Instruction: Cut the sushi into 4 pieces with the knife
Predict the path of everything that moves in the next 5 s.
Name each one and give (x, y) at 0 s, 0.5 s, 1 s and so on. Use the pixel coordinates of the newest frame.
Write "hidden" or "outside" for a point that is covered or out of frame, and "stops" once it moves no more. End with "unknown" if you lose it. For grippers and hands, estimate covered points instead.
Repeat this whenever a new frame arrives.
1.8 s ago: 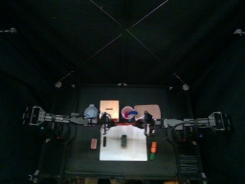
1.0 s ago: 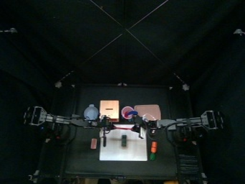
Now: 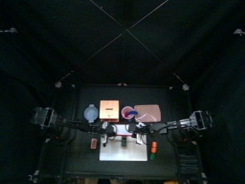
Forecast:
sushi piece 1: (124, 137) (124, 137) (124, 137) (124, 137) (124, 137) (124, 134) (125, 133) stops

